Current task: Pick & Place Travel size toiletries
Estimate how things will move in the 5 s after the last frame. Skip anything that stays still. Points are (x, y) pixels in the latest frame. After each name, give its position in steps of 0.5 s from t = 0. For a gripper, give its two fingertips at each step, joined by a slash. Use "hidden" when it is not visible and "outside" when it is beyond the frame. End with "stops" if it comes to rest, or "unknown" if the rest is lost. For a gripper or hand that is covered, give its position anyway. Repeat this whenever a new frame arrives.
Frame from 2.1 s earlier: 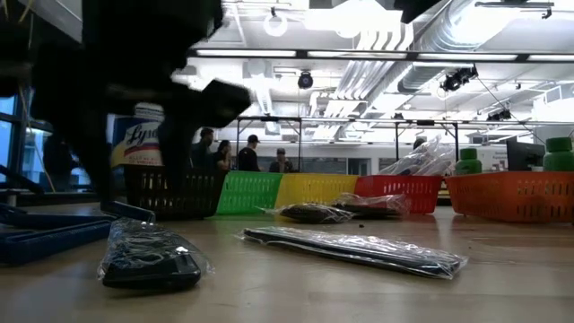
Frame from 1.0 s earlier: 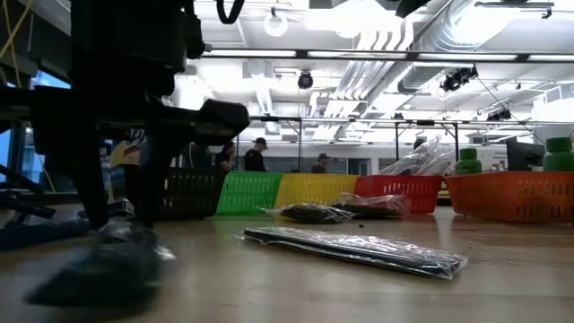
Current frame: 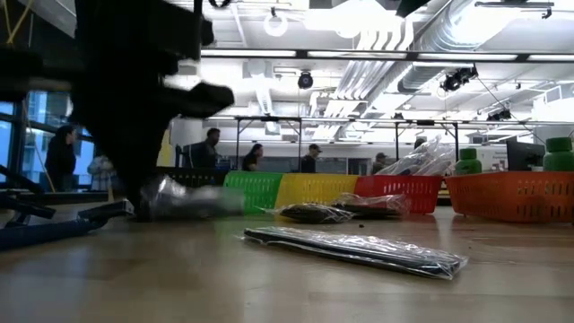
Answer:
plastic-wrapped black comb: (191, 199) (260, 117) (299, 98) (311, 123) (300, 149) (298, 153) (314, 162) hidden hidden hidden hidden
robot's left gripper: (145, 201)/(145, 201) (200, 122)/(200, 122) (260, 110)/(260, 110) (276, 130)/(276, 130) (268, 152)/(268, 152) (268, 154)/(268, 154) (283, 161)/(283, 161) (284, 163)/(278, 167) (270, 139)/(267, 142) (258, 130)/(256, 130) (295, 104)/(289, 102)
robot's right gripper: (391, 3)/(398, 17) outside/(407, 9) outside outside outside outside outside outside outside/(426, 1) outside outside

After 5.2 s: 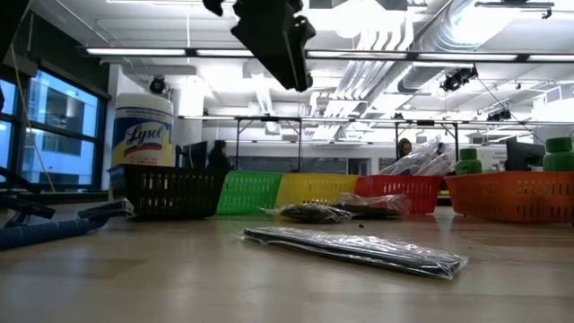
plastic-wrapped black comb: (354, 251) (354, 251) (354, 251) (354, 251) (354, 251) (355, 249) (355, 247) (354, 244) (347, 231) (345, 175) (336, 135)
robot's left gripper: (303, 94)/(295, 91) (311, 101)/(294, 99) (299, 125)/(266, 120) (277, 175)/(212, 182) (293, 219)/(238, 231) (301, 231)/(243, 243) (281, 242)/(243, 247) (266, 243)/(258, 244) (257, 233)/(257, 233) (276, 174)/(276, 174) (290, 125)/(290, 125)

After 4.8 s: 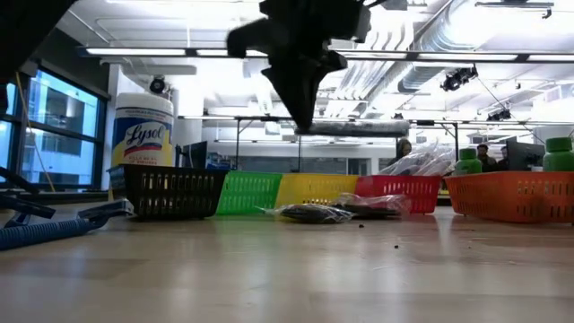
plastic-wrapped black comb: (353, 129) (310, 144) (310, 152) (308, 158) hidden hidden hidden hidden hidden hidden hidden
plastic-wrapped round mirror: (310, 214) (310, 214) (310, 214) (310, 214) (310, 214) (310, 214) (310, 214) (310, 214) (305, 212) (298, 185) (285, 146)
plastic-wrapped round mirror: (371, 206) (371, 206) (371, 206) (371, 206) (371, 206) (371, 206) (371, 206) (371, 206) (373, 207) (382, 208) (388, 209)
robot's left gripper: (304, 131)/(304, 131) (279, 136)/(279, 136) (282, 145)/(282, 145) (281, 156)/(280, 156) (303, 144)/(291, 149) (318, 136)/(308, 134) (331, 178)/(313, 180) (337, 200)/(306, 207) (328, 213)/(312, 219) (307, 187)/(307, 187) (282, 127)/(282, 127)

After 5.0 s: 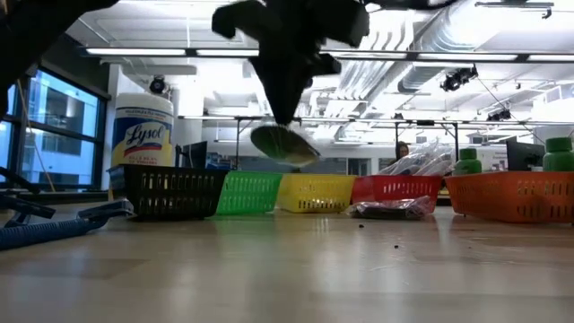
plastic-wrapped round mirror: (285, 146) (281, 116) (271, 121) (245, 142) (228, 159) (227, 167) hidden hidden hidden hidden hidden
robot's left gripper: (282, 127)/(282, 127) (276, 89)/(276, 89) (281, 90)/(281, 90) (255, 131)/(255, 131) (234, 149)/(234, 149) (239, 153)/(243, 155) (250, 95)/(254, 96) (252, 48)/(255, 46) (239, 37)/(238, 35) (175, 63)/(172, 55) (150, 42)/(147, 30)
robot's right gripper: outside outside outside outside outside outside outside (438, 18)/(439, 30) (392, 124)/(395, 122) (355, 156)/(375, 157) (357, 200)/(387, 196)

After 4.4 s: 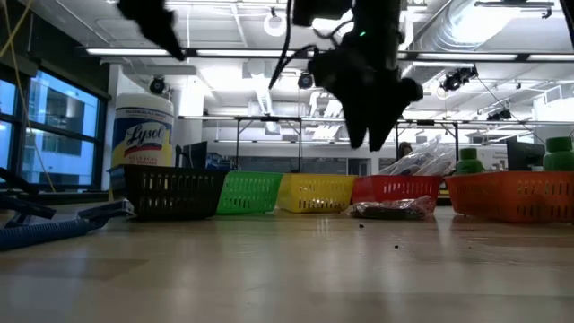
plastic-wrapped round mirror: (388, 209) (392, 209) (395, 209) (388, 208) (379, 207) (338, 193) (289, 175) (241, 157) (227, 172) (224, 181) (224, 181)
robot's left gripper: (190, 60)/(187, 53) (151, 44)/(148, 31) (149, 42)/(145, 30) (148, 43)/(145, 31) (148, 43)/(145, 31) (147, 44)/(144, 32) (146, 45)/(142, 33) (146, 45)/(143, 33) (146, 45)/(142, 33) (139, 50)/(136, 38) (111, 93)/(111, 81)
robot's right gripper: (361, 149)/(376, 151) (357, 187)/(385, 184) (356, 208)/(392, 201) (365, 218)/(383, 214) (366, 214)/(366, 214) (325, 143)/(326, 143) (235, 74)/(235, 74) (227, 119)/(227, 119) (229, 137)/(238, 142) (251, 108)/(270, 117) (286, 51)/(303, 63)

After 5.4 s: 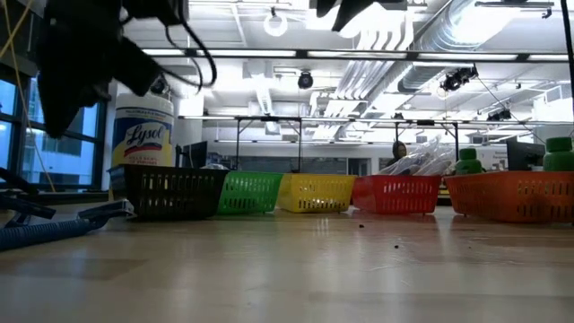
blue disposable razor: (22, 214) (22, 214) (22, 214) (33, 215) (38, 216) (38, 216) (33, 215) (25, 213) (26, 212) (42, 170) (101, 118)
robot's left gripper: (53, 137)/(55, 127) (22, 176)/(19, 171) outside outside outside (15, 203)/(49, 193) (2, 228)/(45, 222) outside outside outside (120, 108)/(121, 107)
robot's right gripper: (320, 24)/(334, 34) (325, 19)/(337, 29) (328, 20)/(340, 30) (328, 20)/(339, 30) (328, 20)/(340, 30) (328, 21)/(339, 30) (329, 22)/(337, 30) (329, 22)/(337, 30) (329, 22)/(338, 30) (344, 1)/(352, 11) outside

